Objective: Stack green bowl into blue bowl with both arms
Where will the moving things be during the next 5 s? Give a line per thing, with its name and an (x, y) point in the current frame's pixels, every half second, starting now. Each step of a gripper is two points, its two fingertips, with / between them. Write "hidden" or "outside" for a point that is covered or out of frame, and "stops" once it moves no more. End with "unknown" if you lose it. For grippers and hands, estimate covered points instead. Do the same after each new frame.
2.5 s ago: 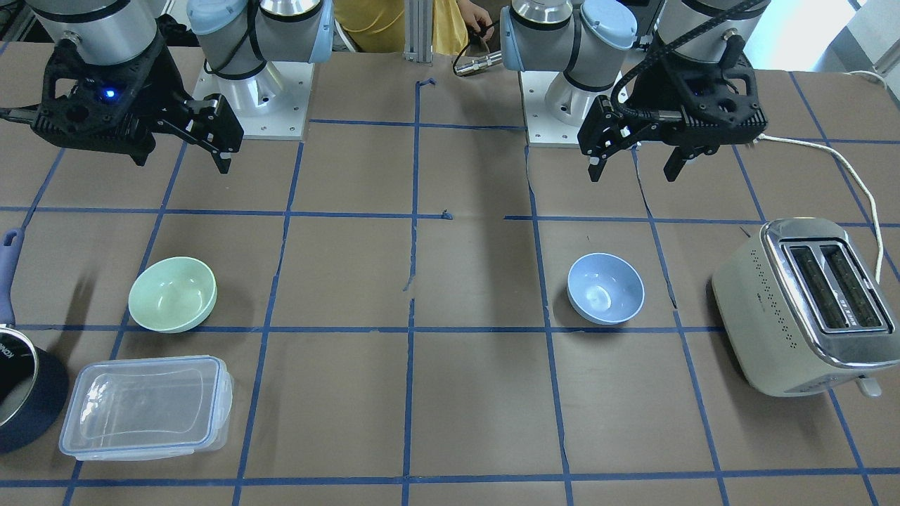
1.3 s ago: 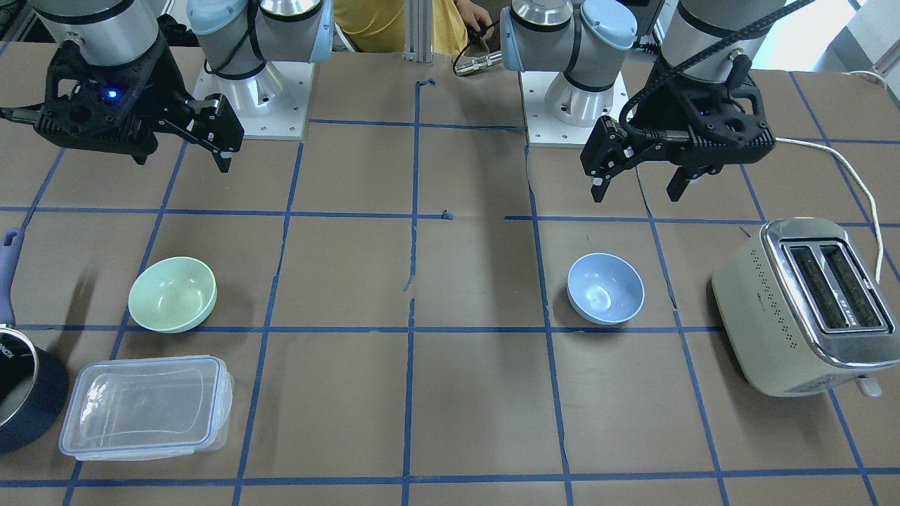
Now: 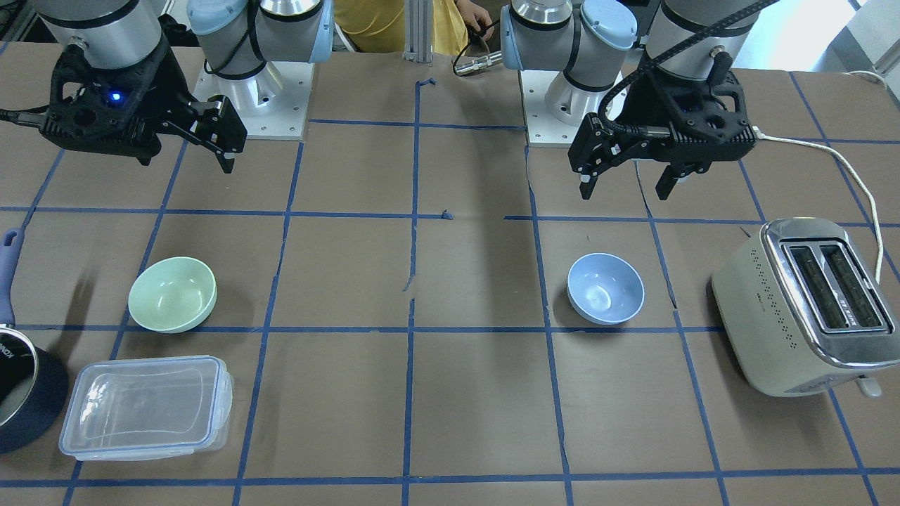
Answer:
green bowl: (172, 294) (172, 294) (172, 294) (172, 294) (172, 294) (172, 294) (172, 294) (169, 295) (157, 298) (145, 302) (181, 298)
blue bowl: (606, 288) (606, 288) (606, 288) (604, 288) (589, 286) (575, 284) (534, 282) (457, 279) (437, 278) (417, 277) (411, 277)
robot's left gripper: (658, 192)/(588, 194) (667, 199)/(598, 200) (694, 232)/(635, 231) (672, 274)/(622, 271) (651, 284)/(616, 282) (630, 288)/(621, 287) (579, 285)/(577, 285) (489, 277)/(486, 277) (458, 271)/(456, 271) (448, 272)/(444, 271) (476, 279)/(440, 279)
robot's right gripper: (228, 168)/(153, 161) (228, 168)/(153, 161) (229, 170)/(155, 163) (212, 202)/(142, 192) (208, 288)/(146, 277) (229, 314)/(175, 304) (228, 306)/(179, 295) (216, 310)/(192, 305) (195, 313)/(192, 312) (186, 313)/(183, 313) (220, 312)/(216, 311)

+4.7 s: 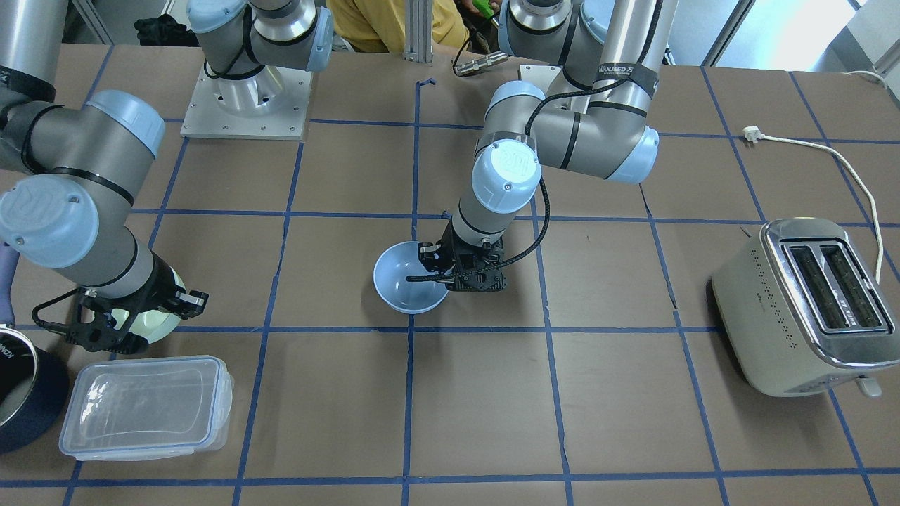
green bowl: (141, 304) (202, 295) (264, 286) (364, 260) (396, 264) (403, 264) (405, 261) hidden hidden (412, 273) (412, 273)
robot's left gripper: (450, 273)/(442, 272) (507, 277)/(455, 276) (621, 216)/(553, 213) (653, 184)/(581, 182) (638, 189)/(569, 186) (636, 191)/(568, 188) stops
robot's right gripper: (189, 313)/(185, 312) (247, 309)/(243, 309) (341, 286)/(337, 285) (411, 269)/(408, 268) (444, 279)/(441, 278) (444, 277)/(441, 276) (447, 275)/(436, 271) (457, 287)/(407, 274) (372, 299)/(309, 281) (281, 252)/(214, 235) (231, 204)/(160, 196)

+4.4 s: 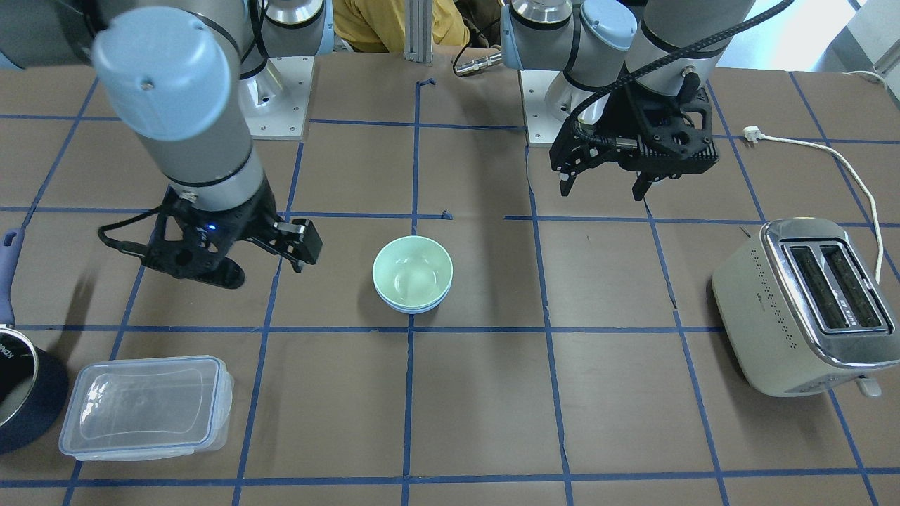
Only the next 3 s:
robot's right gripper: (303, 268)/(236, 251) (233, 211)/(162, 200) (234, 189)/(162, 184) (236, 175)/(164, 170) (236, 167)/(164, 162) (237, 164)/(165, 159) (239, 158)/(168, 154)

